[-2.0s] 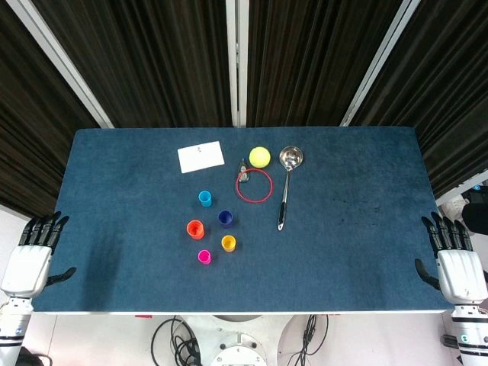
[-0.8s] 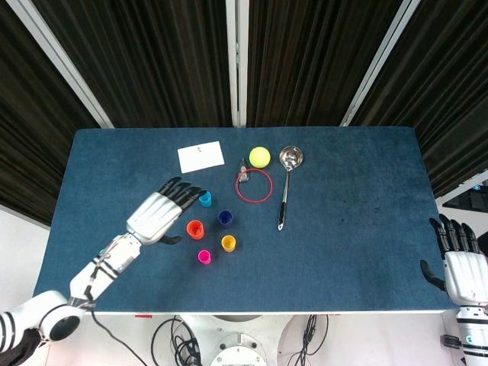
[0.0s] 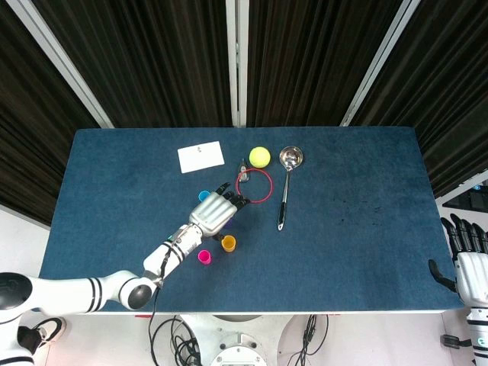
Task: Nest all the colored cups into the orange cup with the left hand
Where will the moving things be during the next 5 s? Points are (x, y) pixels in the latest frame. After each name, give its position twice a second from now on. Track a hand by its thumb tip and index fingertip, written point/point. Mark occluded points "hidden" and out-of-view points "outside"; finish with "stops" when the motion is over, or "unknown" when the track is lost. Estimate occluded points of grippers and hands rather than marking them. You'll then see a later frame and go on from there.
dark blue cup: (226, 219) (226, 219) (226, 219) (226, 219) (226, 218) (220, 213) (198, 217) (196, 225) (195, 229) stops
left robot hand: (222, 238)/(249, 201) (221, 232)/(246, 201) (221, 227)/(239, 204) (221, 225)/(236, 207) (222, 224)/(236, 207) (216, 223)/(229, 204) (194, 228)/(207, 206) (191, 235)/(205, 211) (191, 237)/(209, 204) (220, 256)/(242, 225) (223, 255)/(246, 226)

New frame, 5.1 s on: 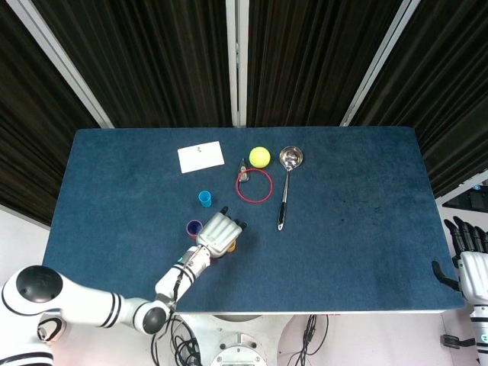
yellow cup: (229, 243) (229, 243) (231, 245) (227, 231) (203, 226) (194, 225) stops
left robot hand: (223, 254)/(246, 226) (223, 252)/(239, 233) (226, 253)/(239, 236) (223, 241)/(236, 217) (199, 237)/(210, 212) (190, 236)/(201, 212) (191, 234)/(201, 206) (195, 225)/(205, 194) (198, 212)/(208, 182) (203, 209)/(211, 183) (204, 208)/(212, 187)

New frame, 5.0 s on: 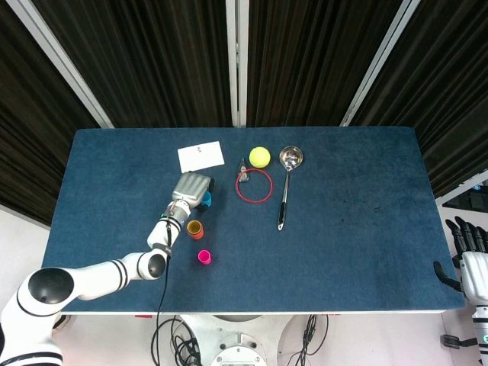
light blue cup: (205, 198) (207, 196) (202, 201) (191, 220) (193, 224) (194, 227) hidden (194, 227) stops
left robot hand: (204, 208)/(212, 187) (206, 206)/(213, 185) (202, 212)/(208, 189) (191, 230)/(197, 207) (193, 233)/(201, 209) (196, 238)/(208, 208) (200, 252)/(216, 222) (193, 270)/(212, 243) (194, 269)/(210, 244) (196, 268)/(213, 247) (201, 267)/(219, 247)
right robot hand: (435, 262)/(446, 220) (435, 262)/(446, 220) (435, 261)/(446, 219) (432, 263)/(443, 221) (432, 263)/(443, 221) (433, 263)/(444, 221) (434, 262)/(445, 220) (434, 264)/(444, 222) (429, 266)/(438, 224) stops

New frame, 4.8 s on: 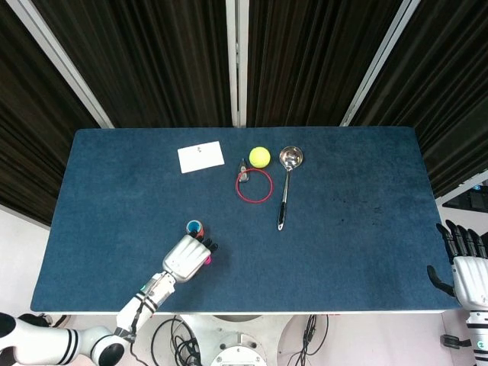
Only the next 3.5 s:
left robot hand: (199, 267)/(217, 246) (203, 267)/(221, 247) (206, 266)/(221, 247) (205, 265)/(220, 246) (192, 241)/(207, 221) (196, 230)/(210, 211) stops
human hand: outside outside outside outside outside (0, 263)/(14, 256) (5, 250)/(26, 240) (8, 242)/(33, 231)

